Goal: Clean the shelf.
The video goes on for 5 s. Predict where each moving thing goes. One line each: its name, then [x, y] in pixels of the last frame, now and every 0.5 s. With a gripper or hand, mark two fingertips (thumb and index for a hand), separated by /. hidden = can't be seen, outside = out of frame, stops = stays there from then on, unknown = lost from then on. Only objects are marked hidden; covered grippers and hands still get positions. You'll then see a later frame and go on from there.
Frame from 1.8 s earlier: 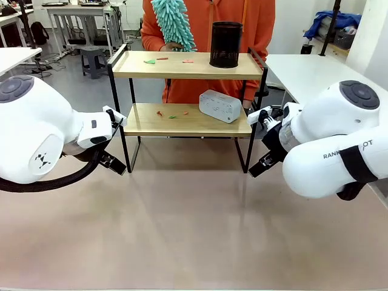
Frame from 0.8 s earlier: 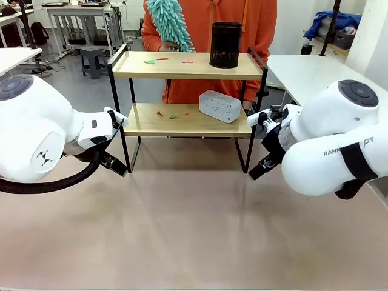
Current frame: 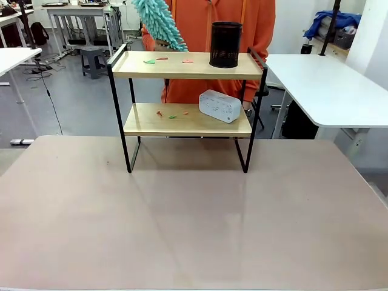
turquoise microfiber duster: [155, 15] [117, 36] [85, 54] [82, 57] [81, 58] [80, 56] [79, 55] [79, 56] [79, 55] stops
hand on the left: [167, 38]/[169, 44] [134, 37]/[135, 47] [108, 37]/[107, 50] [105, 39]/[104, 53] [103, 39]/[102, 53] [103, 37]/[101, 52] [101, 37]/[100, 51] [101, 37]/[100, 51] [101, 36]/[100, 51] [100, 36]/[99, 51] [96, 40]/[98, 60]
robot's left gripper: outside outside outside outside outside/[4, 65] [1, 33]/[22, 71] [46, 53]/[57, 87] [47, 49]/[58, 84] [59, 60]/[61, 68] [58, 58]/[61, 68] [59, 61]/[61, 66]

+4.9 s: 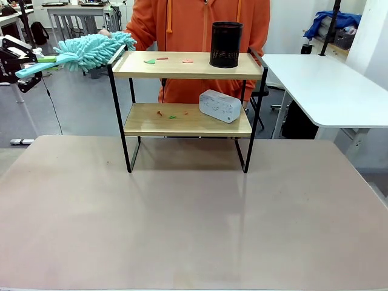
turquoise microfiber duster: [81, 53] [66, 57] [20, 99] [17, 133] [17, 133] [17, 133] [17, 133] [16, 75] [18, 17] [33, 13] [64, 16]
black mesh pen holder: [226, 45] [226, 45] [226, 45] [226, 45] [226, 45] [215, 6] [200, 4] [194, 2] [197, 1] [206, 0] [216, 0]
hand on the left: [99, 32]/[97, 50] [99, 74]/[109, 96] [146, 112]/[141, 121] [145, 115]/[140, 124] [145, 112]/[141, 121] [152, 110]/[147, 120] [146, 112]/[141, 121] [143, 112]/[139, 122] [145, 112]/[141, 121] [152, 109]/[148, 119] [161, 107]/[156, 117]
hand on the right: [240, 113]/[242, 121] outside outside [223, 83]/[230, 88] [206, 36]/[229, 21] [203, 2]/[216, 8] [193, 1]/[193, 5] [189, 0]/[184, 2] [192, 0]/[186, 0] [203, 0]/[195, 0] [212, 0]/[205, 0]
robot's left gripper: [59, 61]/[61, 66] [42, 59]/[44, 64] outside outside outside outside outside outside outside outside [50, 31]/[50, 36]

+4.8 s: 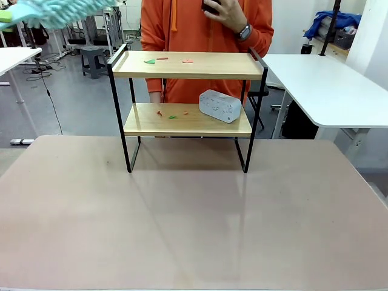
turquoise microfiber duster: [52, 8] [84, 29] [116, 50] [136, 64] [140, 70] [136, 73] [133, 75] [134, 76] [121, 72] [55, 52] [27, 69]
black mesh pen holder: [215, 0] [216, 0] [217, 0] [217, 0] [217, 0] [216, 0] [216, 0] [215, 0] [216, 0] [218, 0] [221, 8]
light green scrap: [150, 62] [152, 61] [155, 61] [178, 91] [187, 127] [184, 162] [181, 190] stops
thin red scrap: [162, 59] [163, 59] [164, 58] hidden hidden hidden [220, 206] stops
salmon orange scrap: [188, 61] [188, 61] [188, 61] [209, 74] [233, 110] [257, 160] [276, 199] stops
hand on the right: [212, 0]/[205, 0] [213, 0]/[205, 0] [213, 0]/[205, 0] [214, 0]/[206, 0] [213, 0]/[206, 0] [212, 0]/[205, 0] [211, 0]/[204, 0] [211, 0]/[204, 0] [211, 0]/[205, 0] [212, 0]/[209, 0] [217, 0]/[226, 0]
robot's left gripper: [15, 16]/[16, 22] [78, 59]/[76, 63] [102, 68]/[100, 71] [108, 73]/[107, 77] [57, 70]/[59, 76] [53, 69]/[55, 76] [53, 69]/[55, 76] [42, 68]/[45, 75] [54, 62]/[55, 69] outside outside/[1, 88]

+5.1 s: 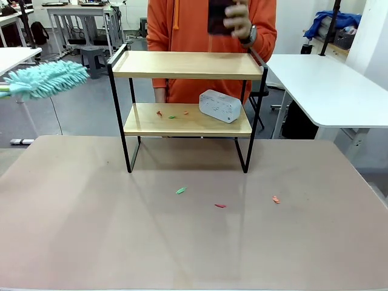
turquoise microfiber duster: [33, 83] [36, 84] [32, 84] [30, 83] [30, 83] [18, 72] [12, 60] [13, 60] [13, 60] [15, 53] [26, 45]
black mesh pen holder: [222, 12] [228, 36] [229, 41] stops
white power strip: [220, 106] [219, 105] [218, 103] [221, 74] [229, 4] [207, 2] [204, 2] [205, 2] [208, 1] [216, 1] [220, 1]
hand on the left: [165, 105]/[161, 115] [166, 105]/[162, 114] [167, 104]/[163, 114] [170, 104]/[166, 114] [176, 104]/[172, 114] [162, 105]/[158, 115] [159, 106]/[155, 116] [160, 107]/[155, 116] [161, 107]/[157, 116] [167, 106]/[163, 116] [168, 106]/[164, 116]
hand on the right: [219, 0]/[232, 0] [227, 34]/[235, 40] [222, 68]/[221, 77] [224, 64]/[215, 71] [238, 4]/[223, 0] [215, 4]/[202, 0] [212, 3]/[198, 0] [214, 2]/[200, 0] [217, 1]/[204, 0] [224, 1]/[211, 0] [228, 1]/[215, 0]
robot's left gripper: [12, 90]/[13, 95] [8, 90]/[9, 95] [8, 90]/[9, 95] [8, 90]/[9, 95] [8, 90]/[9, 95] outside outside outside outside outside outside

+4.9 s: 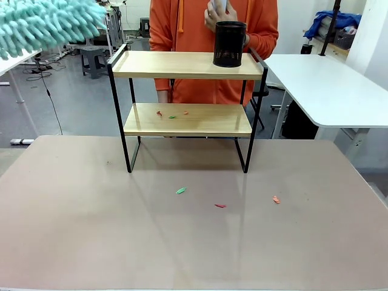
turquoise microfiber duster: [21, 27] [44, 115] [79, 154] [85, 155] [104, 125] [119, 112] [128, 115] [134, 122] [149, 139] [135, 210] [101, 203]
white power strip: [220, 1] [222, 1] [224, 1] [227, 1] [228, 1] [228, 1] [228, 1] [227, 1] stops
crumpled red scrap: [159, 113] hidden [159, 113] [159, 113] hidden [159, 113] hidden hidden hidden [204, 190] hidden
small green scrap: [172, 117] [172, 117] [172, 117] [172, 117] [172, 117] [172, 117] [172, 117] hidden hidden [218, 186] [218, 186]
small orange scrap: [186, 113] [186, 113] [186, 113] [186, 113] [186, 113] [186, 113] [186, 113] [186, 113] hidden [200, 118] [200, 118]
hand on the right: [227, 1]/[215, 0] [230, 0]/[217, 0] [232, 0]/[220, 0] [235, 0]/[222, 0] [236, 0]/[223, 0] [236, 0]/[223, 0] [236, 0]/[223, 0] [235, 0]/[222, 0] stops
robot's left gripper: outside outside [16, 179]/[16, 181] [23, 168]/[23, 171] [69, 137]/[67, 139] [98, 126]/[95, 128] [116, 138]/[115, 139] [120, 142]/[116, 143] [128, 159]/[125, 161] [60, 226]/[61, 228] [20, 218]/[23, 220]

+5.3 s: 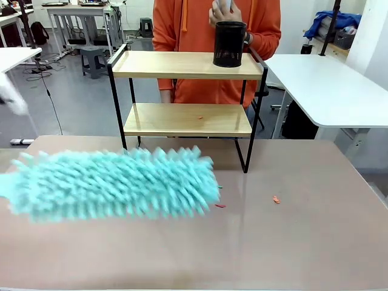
turquoise microfiber duster: [79, 185] [41, 156] [30, 149] [33, 152] [79, 156] [101, 158] [112, 144] [130, 120] [146, 116] [161, 123] [171, 129]
small orange scrap: [200, 118] [200, 118] [200, 118] [200, 118] [200, 118] [200, 118] [200, 118] [200, 118] [200, 118] [208, 120] [220, 124]
robot's left gripper: outside outside outside outside outside [45, 174]/[46, 176] [76, 153]/[75, 155] [106, 142]/[105, 144] [133, 140]/[131, 141] [145, 140]/[143, 141] [143, 159]/[142, 161]

